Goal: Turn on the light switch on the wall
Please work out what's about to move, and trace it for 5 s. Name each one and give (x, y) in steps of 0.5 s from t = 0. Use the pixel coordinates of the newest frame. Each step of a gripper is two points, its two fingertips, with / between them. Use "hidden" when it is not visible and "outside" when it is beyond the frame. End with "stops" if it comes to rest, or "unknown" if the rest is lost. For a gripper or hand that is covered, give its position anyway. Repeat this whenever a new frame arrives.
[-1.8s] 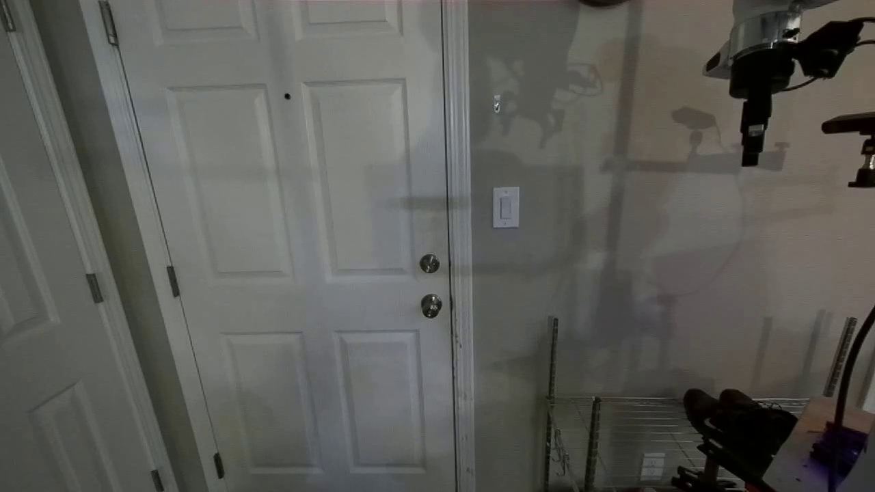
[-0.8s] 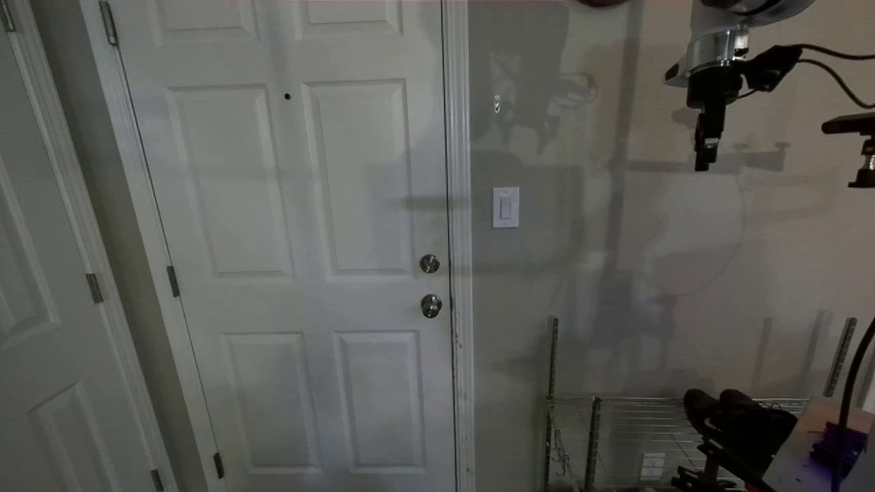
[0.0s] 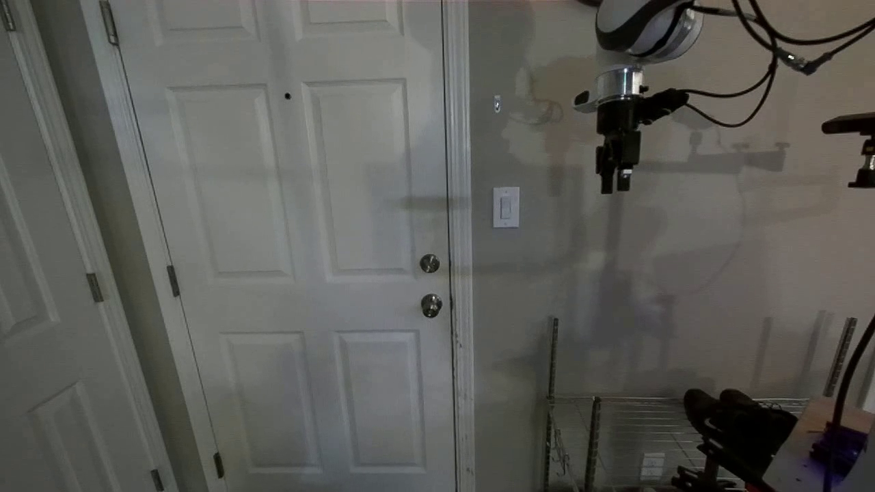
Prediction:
gripper: (609, 193)/(624, 190) (597, 205)/(602, 205) (591, 204)/(591, 204) (580, 206)/(579, 206) (566, 207)/(565, 207) (561, 208)/(560, 208) (562, 208)/(561, 208) (552, 210)/(552, 210) (527, 219)/(526, 219) stops

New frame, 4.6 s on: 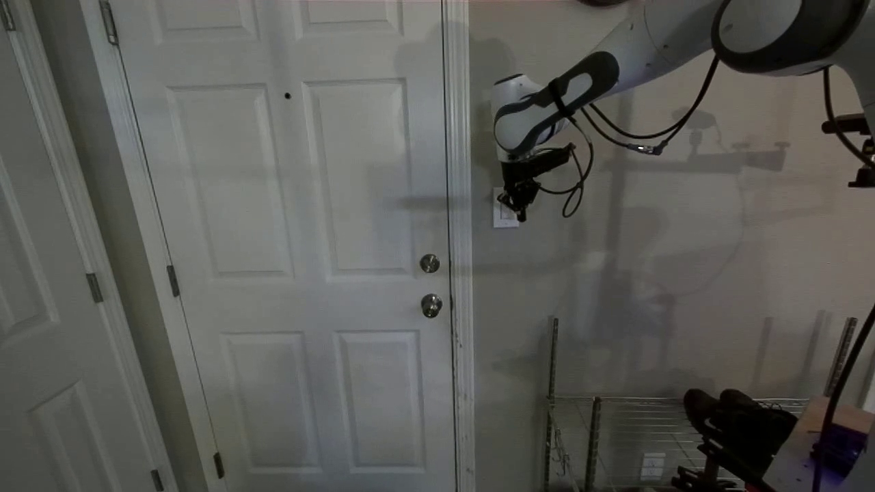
gripper: (523, 220)/(523, 220) (522, 216)/(521, 217) (522, 208)/(522, 209) (516, 199)/(516, 200) (513, 199)/(512, 200) (513, 199)/(512, 200) (505, 204)/(505, 204) (506, 204)/(505, 204) (507, 204)/(506, 205) (501, 203)/(500, 203) (495, 205)/(495, 205)

